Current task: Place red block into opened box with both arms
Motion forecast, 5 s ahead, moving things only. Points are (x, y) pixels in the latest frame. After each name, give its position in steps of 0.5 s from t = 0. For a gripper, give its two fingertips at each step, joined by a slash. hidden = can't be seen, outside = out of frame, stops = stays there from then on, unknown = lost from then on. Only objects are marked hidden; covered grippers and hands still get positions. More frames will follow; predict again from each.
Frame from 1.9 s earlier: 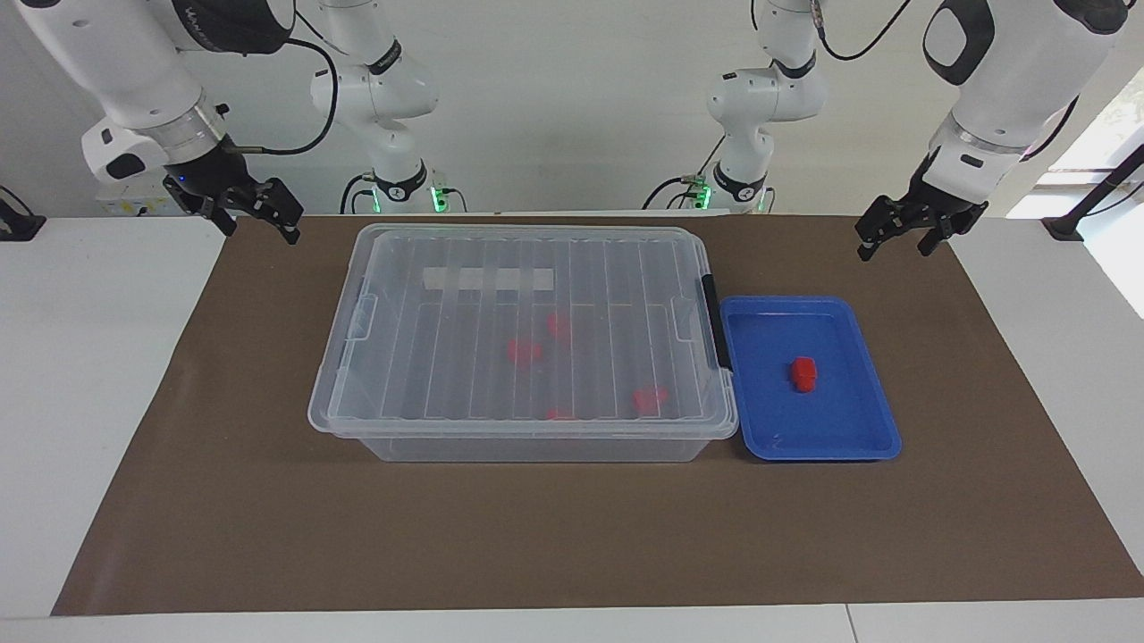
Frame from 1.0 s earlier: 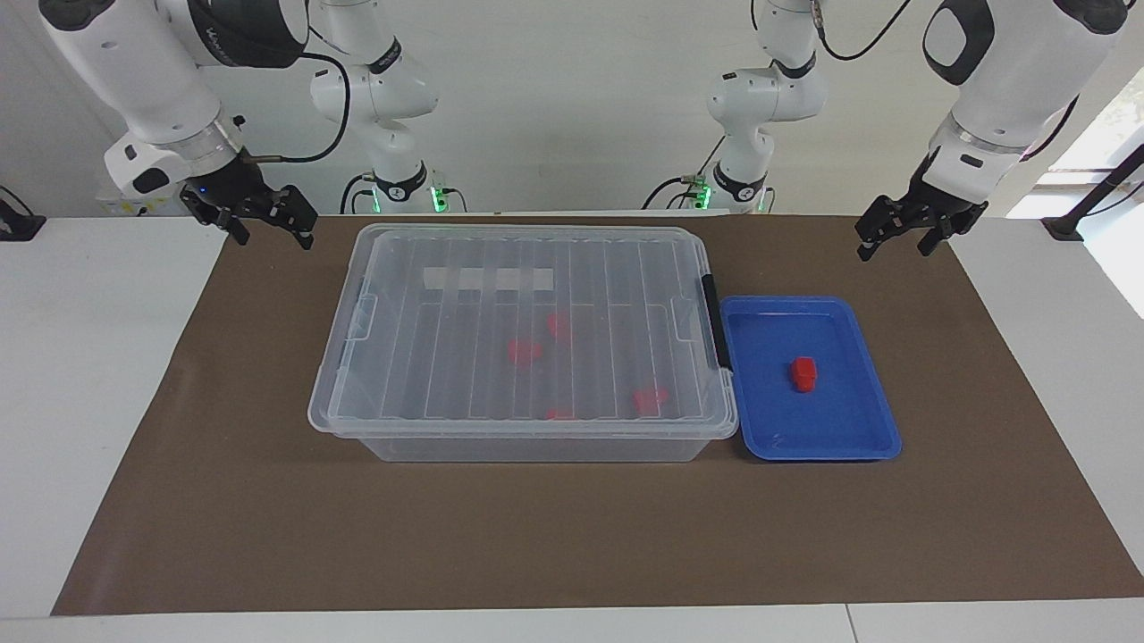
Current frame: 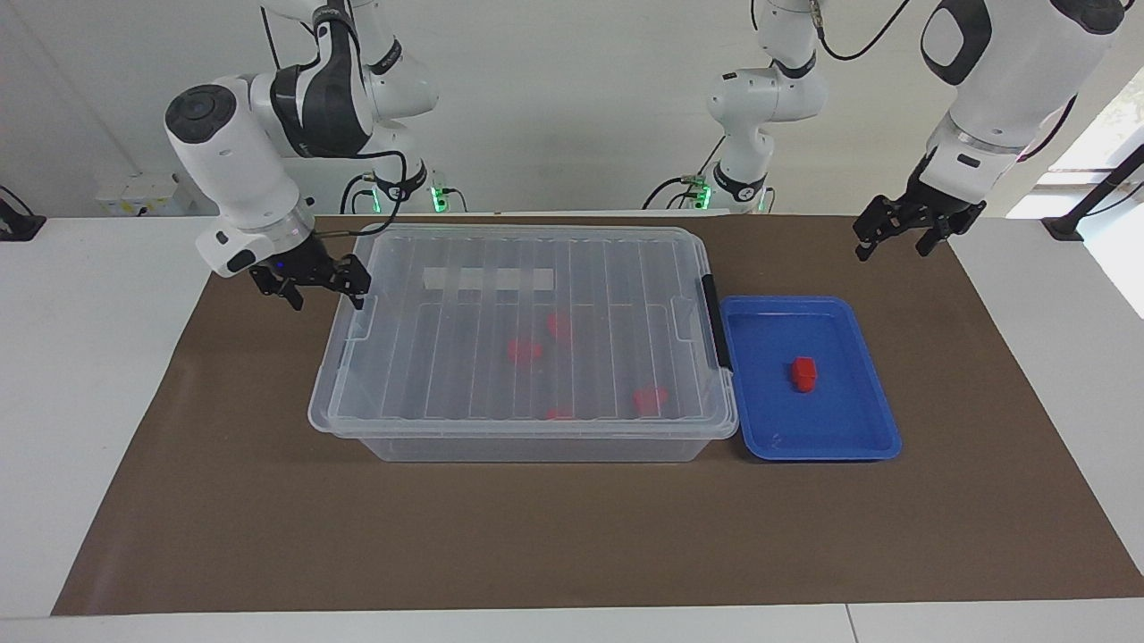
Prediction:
clear plastic box lid: (527, 327) (527, 327) (527, 327) (493, 325) (460, 325) (431, 324) (407, 323) (391, 323) stops
red block: (804, 373) (804, 373) (804, 373) (804, 373) (804, 373) (804, 373) (812, 363) (840, 320) (768, 298) (690, 291) (658, 317)
robot's left gripper: (868, 255)/(924, 249) (860, 257)/(916, 252) (853, 282)/(908, 278) (824, 325)/(874, 321) (799, 360)/(846, 356) (788, 367)/(829, 364) (798, 365)/(813, 364) (827, 310)/(845, 309) (756, 292)/(775, 290) (677, 287)/(695, 285) (639, 312)/(655, 309)
robot's right gripper: (301, 305)/(357, 305) (308, 312)/(363, 312) (300, 310)/(355, 310) (269, 309)/(324, 308) (232, 309)/(288, 306) (211, 306)/(267, 303) (186, 304)/(243, 300) (173, 301)/(230, 296) (168, 297)/(226, 292) (157, 274)/(221, 268) (203, 247)/(268, 244)

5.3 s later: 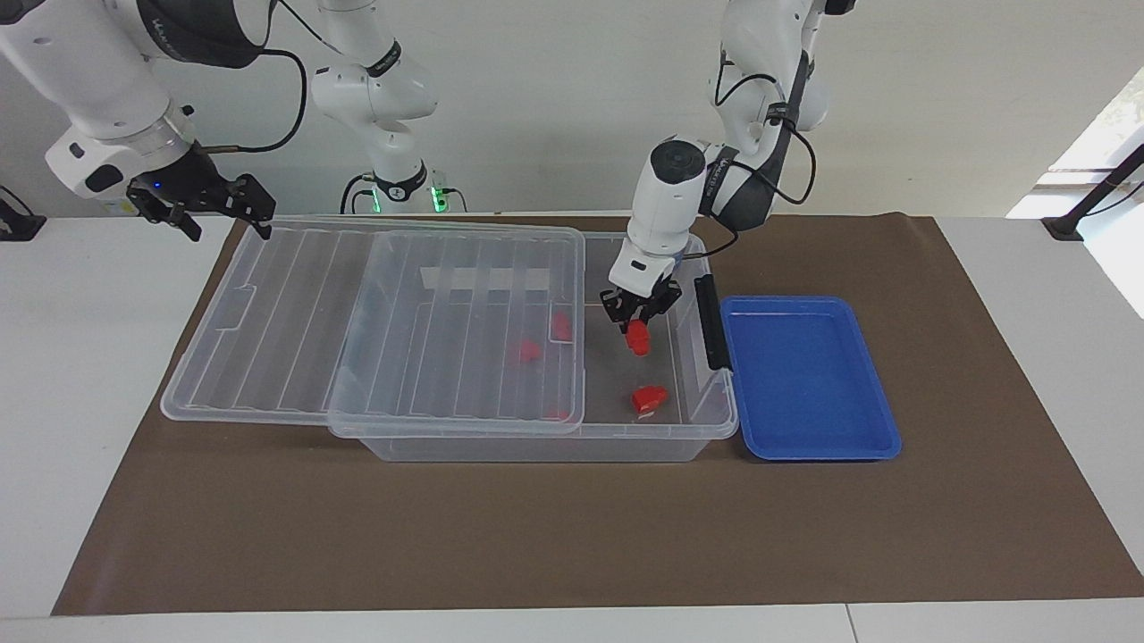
robot's left gripper: (624, 333)/(640, 330) (622, 343)/(638, 340) (612, 343)/(652, 335) (619, 317)/(666, 307) (678, 291)/(726, 282) (785, 303)/(836, 295) (848, 277)/(901, 268) (852, 258)/(906, 249) stops
robot's right gripper: (198, 234)/(264, 233) (199, 234)/(263, 235) (193, 233)/(258, 234) (193, 233)/(257, 235) (193, 233)/(257, 235) (193, 233)/(257, 235) (193, 234)/(257, 235) (161, 268)/(187, 267) (179, 291)/(179, 291) (194, 304)/(195, 304) (216, 311)/(217, 311)

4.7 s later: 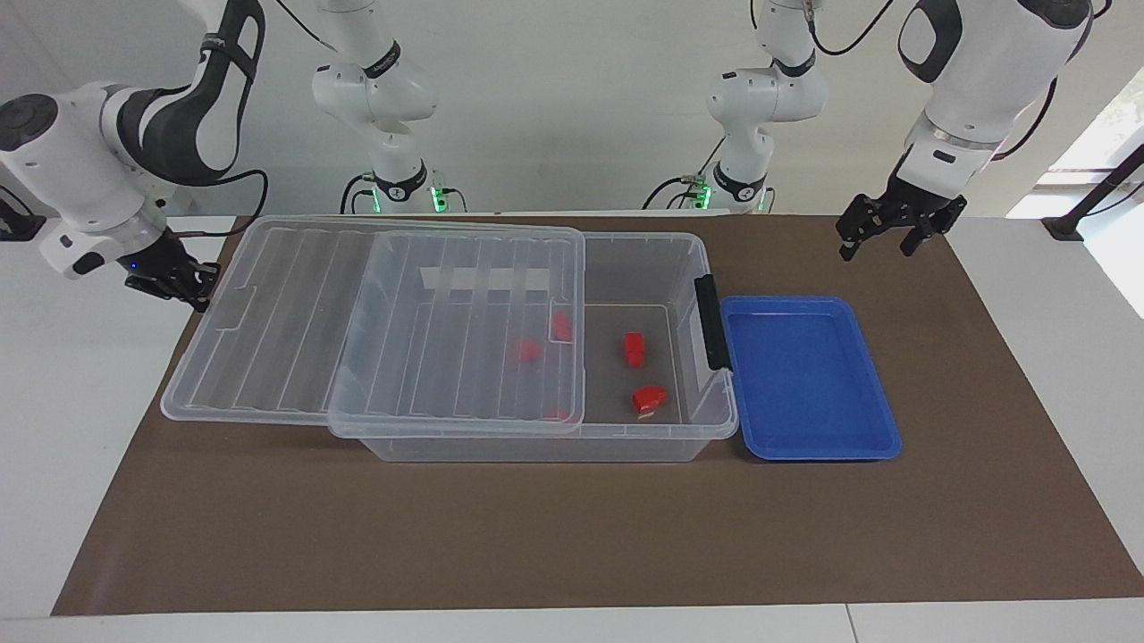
clear plastic box lid: (390, 323) (418, 323) (447, 325) (480, 325) (497, 325) (512, 326) (523, 327) stops
robot's right gripper: (201, 307)/(202, 307) (233, 314)/(233, 314) (261, 319)/(262, 319) (291, 325)/(292, 325) (307, 326)/(307, 326) (320, 326)/(320, 326) (336, 326)/(336, 326) (331, 321)/(331, 321) (288, 253)/(289, 253) (235, 240)/(269, 245) (219, 241)/(281, 249)

